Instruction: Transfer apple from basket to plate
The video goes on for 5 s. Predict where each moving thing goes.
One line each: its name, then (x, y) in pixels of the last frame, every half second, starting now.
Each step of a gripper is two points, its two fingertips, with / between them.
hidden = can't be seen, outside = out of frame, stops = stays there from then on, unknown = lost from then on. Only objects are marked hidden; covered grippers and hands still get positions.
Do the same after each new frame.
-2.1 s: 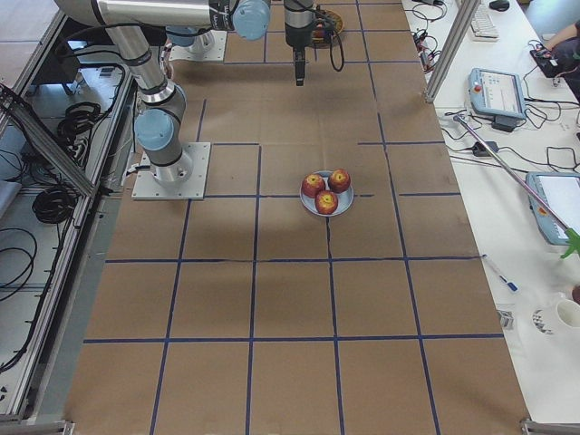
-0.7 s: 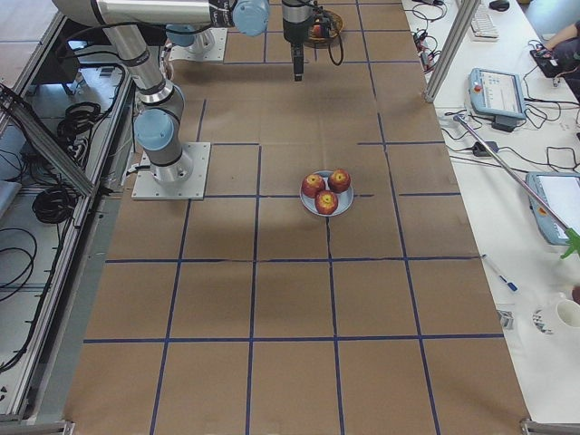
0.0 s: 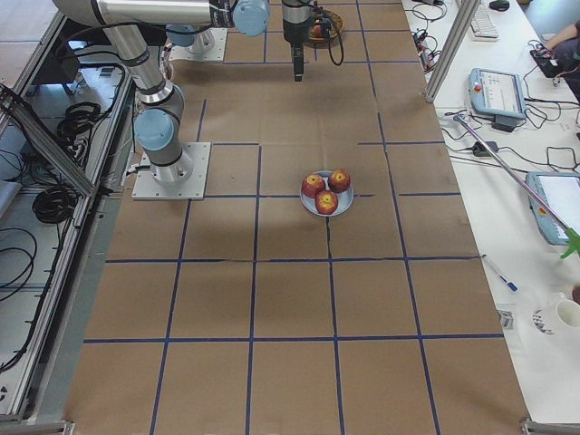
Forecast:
robot's left gripper: outside outside/(299, 1) outside/(304, 9) (314, 7)/(310, 19) (323, 15)/(318, 27) (329, 17)/(324, 29) (328, 22)/(323, 33) (326, 26)/(322, 37) (325, 28)/(321, 39) (326, 30)/(323, 37) (331, 29)/(329, 37)

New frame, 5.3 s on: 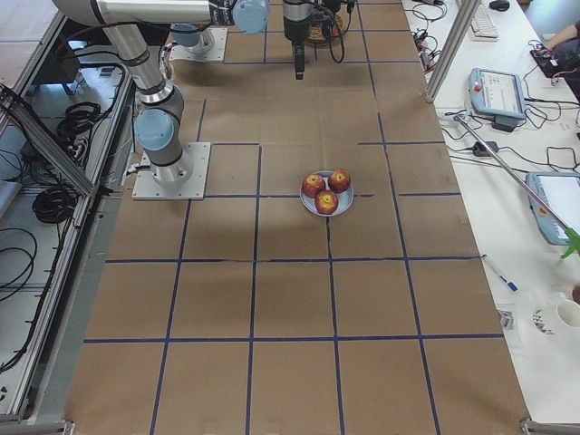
red-yellow apple: (326, 26) (327, 54) (327, 83) (326, 88) stops
robot's left gripper: (332, 37)/(331, 46) (331, 64)/(331, 73) (329, 85)/(329, 94) (326, 90)/(325, 100) (325, 92)/(324, 102) (326, 87)/(325, 101) (329, 57)/(328, 72) outside/(317, 11) outside outside outside
robot's right gripper: (298, 61)/(299, 79) (299, 60)/(301, 78) (300, 61)/(301, 79) (300, 61)/(301, 79) (300, 61)/(301, 79) (299, 61)/(301, 79) (299, 62)/(301, 80) (300, 64)/(301, 82) (310, 60)/(311, 78) (324, 47)/(325, 63) (329, 54)/(330, 69)

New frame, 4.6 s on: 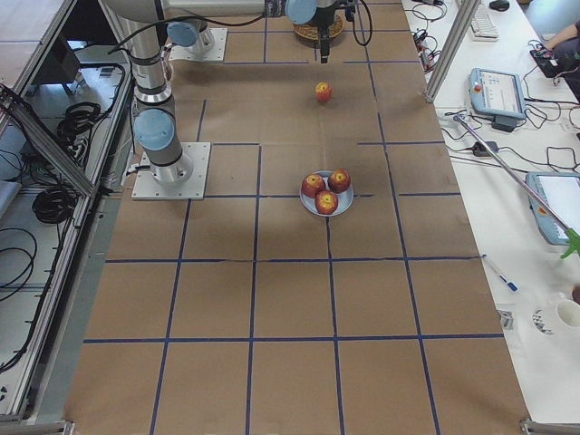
red-yellow apple: (324, 92) (324, 92) (324, 92) (324, 91) (324, 90) (324, 90) (328, 102) (332, 114) (333, 132) (331, 152) (329, 172)
robot's right gripper: (326, 46)/(327, 62) (328, 57)/(329, 72) (329, 74)/(329, 89) (328, 85)/(328, 101) (328, 90)/(328, 104) (329, 88)/(330, 97) (331, 78)/(332, 87) (336, 112)/(340, 123) (330, 160)/(335, 173) (329, 171)/(334, 184) (330, 175)/(335, 188)

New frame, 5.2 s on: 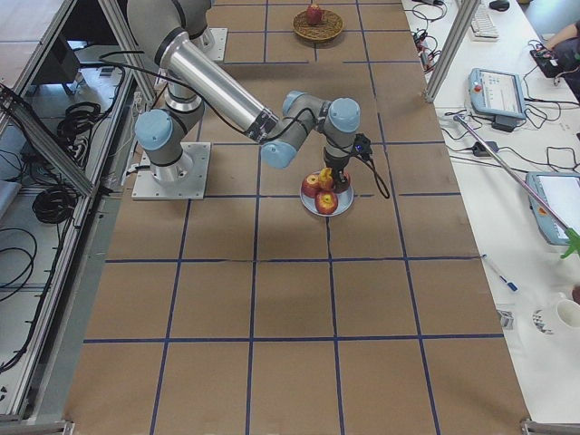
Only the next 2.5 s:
robot's right gripper: (330, 176)/(335, 189) (329, 175)/(336, 192) (332, 157)/(342, 178) (319, 116)/(327, 136) (299, 73)/(302, 91) (292, 61)/(293, 78)

